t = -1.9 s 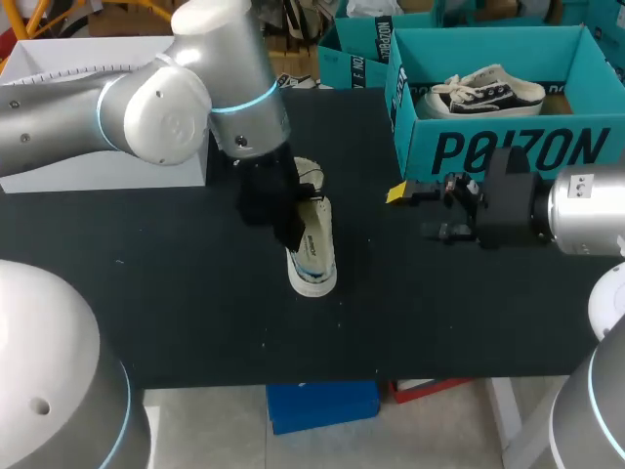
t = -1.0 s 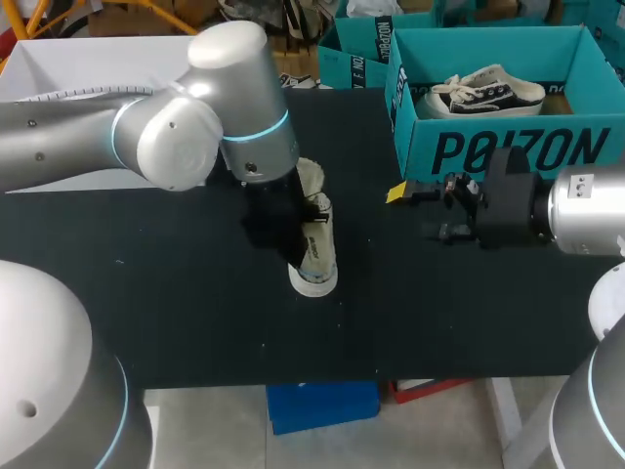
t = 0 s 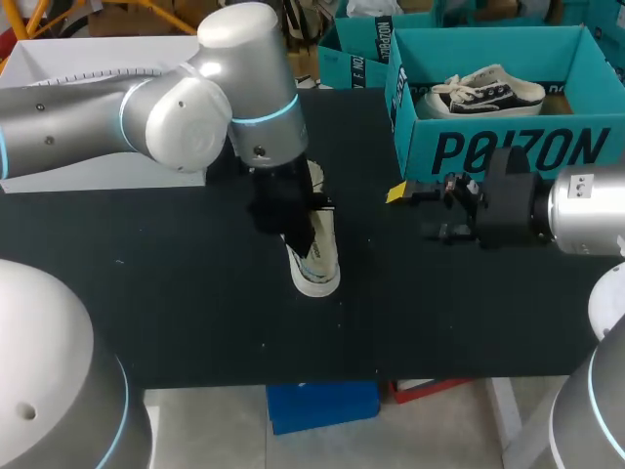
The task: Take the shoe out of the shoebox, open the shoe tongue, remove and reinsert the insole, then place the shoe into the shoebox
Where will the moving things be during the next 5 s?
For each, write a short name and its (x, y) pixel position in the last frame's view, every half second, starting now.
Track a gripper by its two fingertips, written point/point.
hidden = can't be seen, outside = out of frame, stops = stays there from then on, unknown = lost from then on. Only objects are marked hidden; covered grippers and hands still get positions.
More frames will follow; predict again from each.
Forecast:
robot's left gripper: (308, 256)/(308, 256) (307, 265)/(307, 265) (311, 273)/(311, 273) (317, 274)/(317, 274) (308, 243)/(308, 243) (288, 192)/(288, 192) (265, 157)/(265, 157) (272, 172)/(272, 172) (290, 187)/(290, 187) (282, 204)/(282, 204) (272, 173)/(272, 173)

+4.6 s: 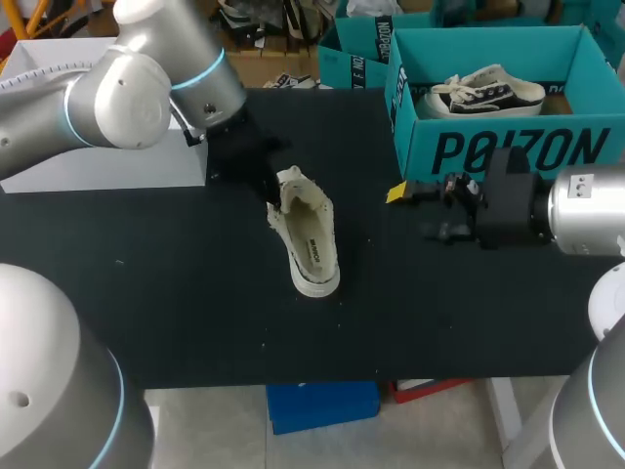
robot's left gripper: (278, 201)/(278, 201) (277, 175)/(277, 175) (299, 195)/(299, 195) (302, 216)/(302, 216) (286, 192)/(285, 193) (271, 196)/(256, 202) (264, 213)/(250, 216) (280, 220)/(266, 223) (281, 235)/(267, 238) (289, 227)/(274, 231) (293, 233)/(278, 236)

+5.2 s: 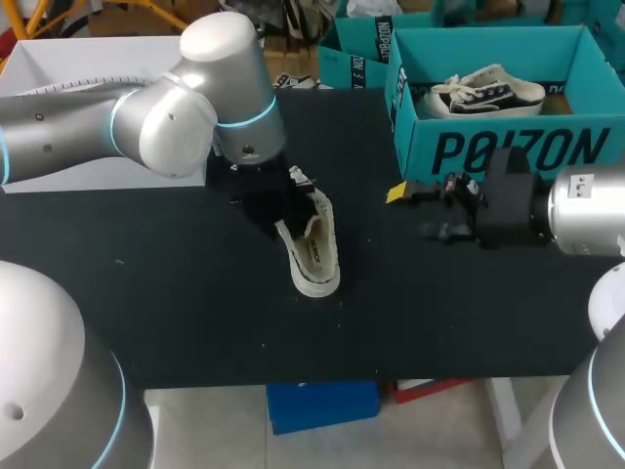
black and white canvas sneaker: (305, 232) (305, 200) (306, 168) (285, 113) (203, 88) (131, 79) (102, 81) (96, 76) (94, 77) (94, 81) (94, 89)
cream insole with logo: (308, 240) (309, 209) (310, 178) (291, 122) (210, 93) (139, 83) (109, 85) (103, 80) (102, 81) (102, 81) hidden
robot's left gripper: (296, 236)/(282, 238) (294, 234)/(292, 234) (296, 190)/(294, 190) (268, 120)/(267, 121) (185, 85)/(184, 87) (118, 94)/(117, 96) (97, 99)/(97, 100) (94, 93)/(93, 95) (95, 94)/(95, 95) (97, 96)/(96, 97) (96, 105)/(95, 107)

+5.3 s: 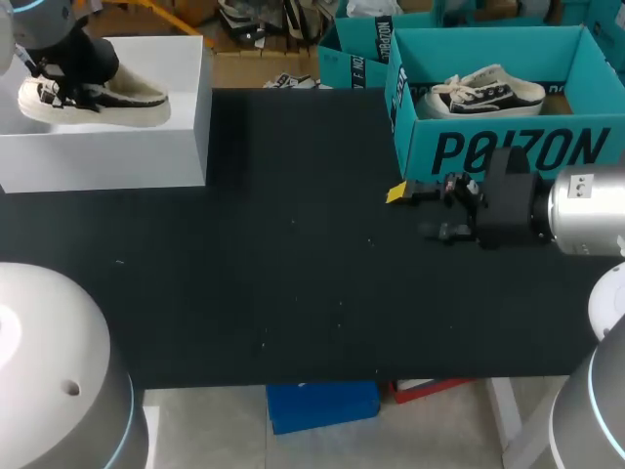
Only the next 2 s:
black and white canvas sneaker: (94, 95) (95, 106) (96, 117) (97, 129) (99, 139)
robot's left gripper: (97, 109)/(97, 110) (102, 126)/(101, 127) (100, 137)/(100, 138) (102, 145)/(102, 146) (106, 130)/(100, 148)

